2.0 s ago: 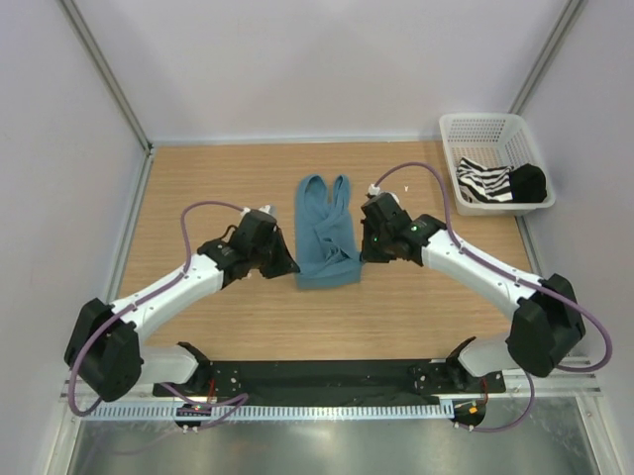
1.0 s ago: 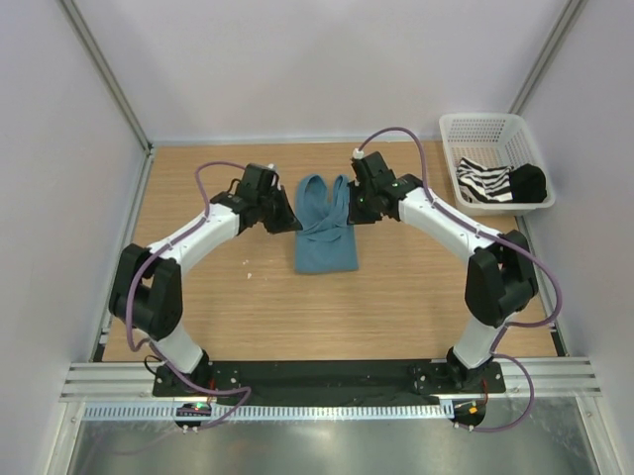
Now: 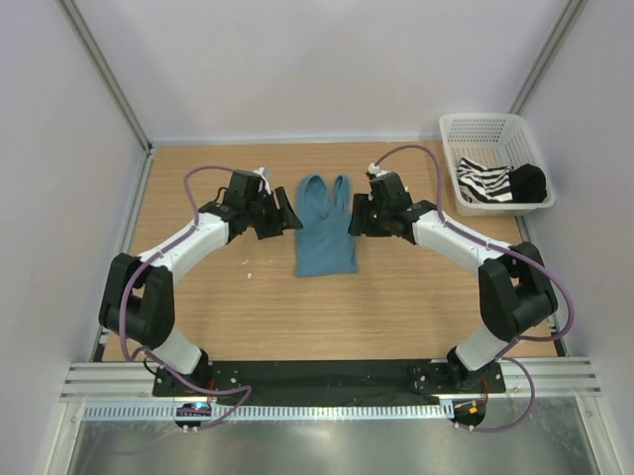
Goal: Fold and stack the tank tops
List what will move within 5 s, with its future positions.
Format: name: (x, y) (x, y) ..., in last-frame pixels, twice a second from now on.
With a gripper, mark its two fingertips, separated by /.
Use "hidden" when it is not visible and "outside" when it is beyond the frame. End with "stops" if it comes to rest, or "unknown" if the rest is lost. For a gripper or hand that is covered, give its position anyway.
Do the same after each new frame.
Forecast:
blue tank top: (325, 229) (325, 229) (325, 229) (324, 230) (319, 230) (319, 230) (320, 231) (323, 236) (326, 238) (324, 257) (322, 267)
robot's left gripper: (285, 232)/(302, 225) (307, 216)/(326, 212) (332, 226)/(346, 225) (334, 232)/(337, 232) (322, 225)/(342, 225) (297, 231)/(319, 229) (282, 285)/(303, 280) (294, 283)/(308, 279) (298, 286)/(301, 285) (308, 298)/(308, 298) (298, 303)/(298, 303)
robot's right gripper: (349, 230)/(366, 231) (343, 257)/(356, 256) (341, 265)/(353, 264) (350, 277)/(351, 277) (351, 273)/(360, 273) (344, 266)/(355, 266) (349, 273)/(349, 273) (351, 277)/(351, 277) (352, 281)/(352, 281) (358, 292)/(358, 292) (362, 282)/(362, 282)

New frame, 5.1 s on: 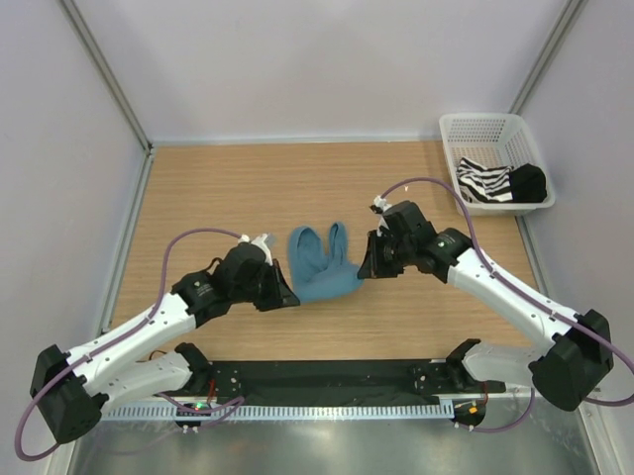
blue tank top: (322, 268) (318, 270) (322, 277) (326, 282) (323, 277) (324, 276) (322, 273) (318, 263) (315, 257) stops
robot's left gripper: (298, 302)/(299, 302) (299, 304)/(299, 304) (308, 319)/(308, 319) (319, 323)/(320, 323) (314, 303)/(314, 303) (306, 295)/(306, 295) (292, 278)/(293, 278) (283, 262)/(283, 262) (278, 254)/(286, 245) (271, 241)/(284, 231) (267, 248)/(284, 239)
robot's right gripper: (360, 275)/(360, 275) (357, 275)/(357, 275) (364, 284)/(364, 284) (370, 282)/(370, 282) (360, 266)/(360, 266) (356, 263)/(356, 263) (345, 246)/(345, 246) (334, 231)/(334, 231) (322, 220)/(336, 223) (321, 213)/(339, 213) (320, 221)/(331, 216)

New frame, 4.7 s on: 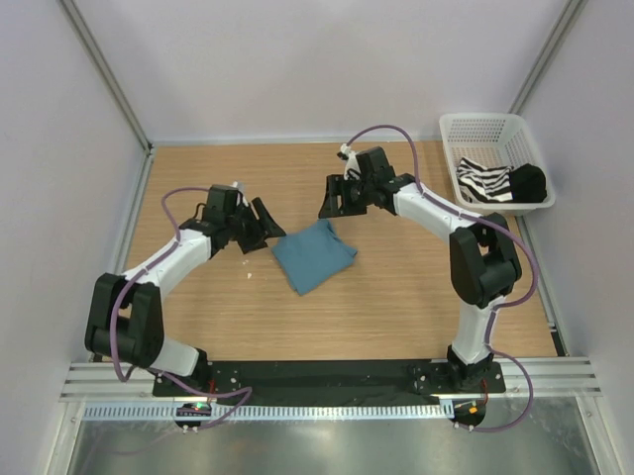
blue tank top: (314, 256) (314, 256) (315, 256) (319, 253) (323, 248) (327, 241) (329, 237) (329, 237) (326, 236) (288, 231) (237, 221)
robot's left gripper: (268, 244)/(284, 233) (268, 247)/(284, 239) (279, 245)/(283, 243) (283, 240)/(283, 240) (285, 235)/(285, 235) (294, 216)/(299, 213) (291, 211)/(303, 205) (332, 230)/(341, 225) (338, 236)/(345, 230) (290, 226)/(293, 219) (239, 202)/(245, 188)
robot's right gripper: (320, 216)/(336, 215) (319, 221)/(329, 217) (320, 224)/(320, 224) (327, 220)/(327, 220) (336, 217)/(336, 217) (348, 216)/(350, 216) (350, 210)/(363, 210) (370, 224)/(376, 224) (395, 220)/(397, 221) (404, 218)/(405, 218) (413, 208)/(415, 209)

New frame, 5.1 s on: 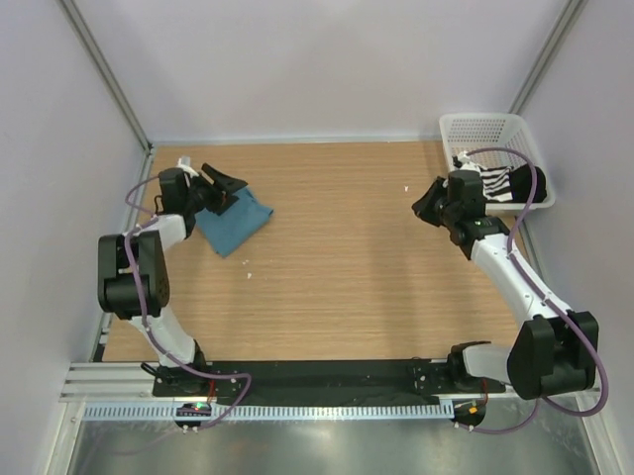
black-and-white striped tank top: (483, 181) (483, 181) (483, 181) (481, 179) (444, 143) (410, 145) (402, 199) (394, 252) (383, 228) (371, 181) (360, 219)
robot's left gripper: (239, 197)/(246, 183) (266, 209)/(291, 196) (235, 237)/(263, 221) (242, 238)/(270, 226) (248, 235)/(276, 226) (249, 235)/(278, 226) (256, 239)/(285, 232) (261, 241)/(291, 235) (261, 241)/(291, 236) (254, 236)/(284, 231) (260, 236)/(291, 233)
robot's right gripper: (415, 206)/(418, 207) (480, 160)/(495, 173) (473, 174)/(490, 190) (469, 186)/(469, 186) (429, 101)/(429, 101) (439, 153)/(458, 162) (420, 244)/(438, 250) (430, 255)/(445, 267) (409, 215)/(409, 215) (432, 117)/(432, 117) (405, 210)/(405, 210)

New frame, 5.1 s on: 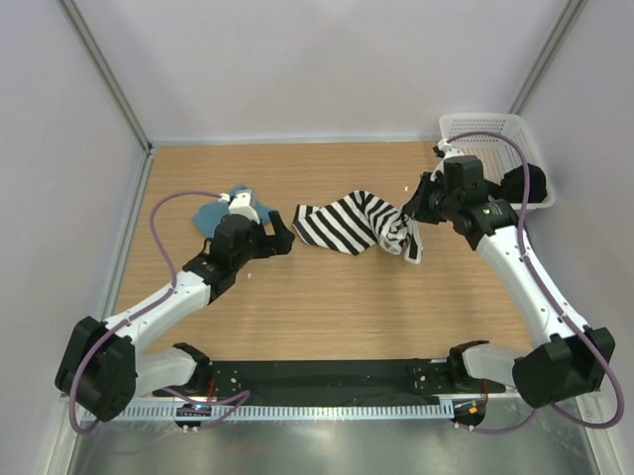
black-and-white striped tank top: (359, 224) (378, 241) (382, 249) (382, 249) (373, 242) (362, 246) (357, 247) (357, 247) (364, 236) (368, 251) (369, 252)
robot's left gripper: (263, 237)/(293, 234) (291, 226)/(322, 226) (281, 232)/(312, 228) (296, 226)/(310, 224) (288, 189)/(289, 189) (259, 249)/(279, 244) (252, 250)/(281, 244) (274, 250)/(294, 245) (279, 217)/(280, 217) (274, 260)/(294, 254) (292, 233)/(309, 228)
robot's right gripper: (405, 209)/(405, 209) (448, 244)/(461, 251) (423, 234)/(439, 242) (407, 245)/(421, 254) (415, 199)/(415, 199) (424, 250)/(441, 261) (421, 247)/(442, 259) (412, 239)/(427, 247) (415, 204)/(415, 204) (427, 275)/(437, 283) (430, 270)/(440, 277)

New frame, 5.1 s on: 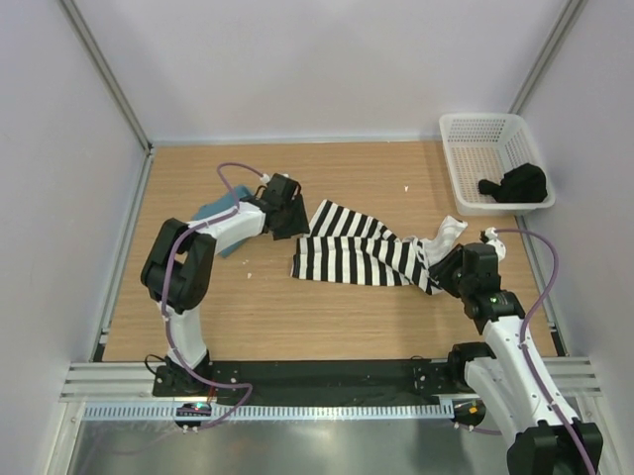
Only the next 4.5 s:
black-and-white striped tank top: (369, 252) (369, 252) (362, 253) (354, 244) (361, 227) (352, 260) (350, 264) (347, 267) (348, 269) (352, 271)
robot's left gripper: (292, 236)/(309, 231) (297, 241)/(308, 238) (299, 240)/(299, 240) (292, 224)/(293, 224) (278, 214)/(279, 214) (280, 289)/(280, 289) (276, 303)/(277, 303) (275, 308)/(275, 308) stops
robot's right gripper: (431, 268)/(440, 276) (435, 254)/(445, 262) (421, 242)/(440, 254) (396, 246)/(396, 246) (400, 206)/(400, 206) (398, 286)/(414, 294) (396, 272)/(416, 281) (399, 262)/(399, 262) (450, 269)/(450, 269) (454, 272)/(468, 285)

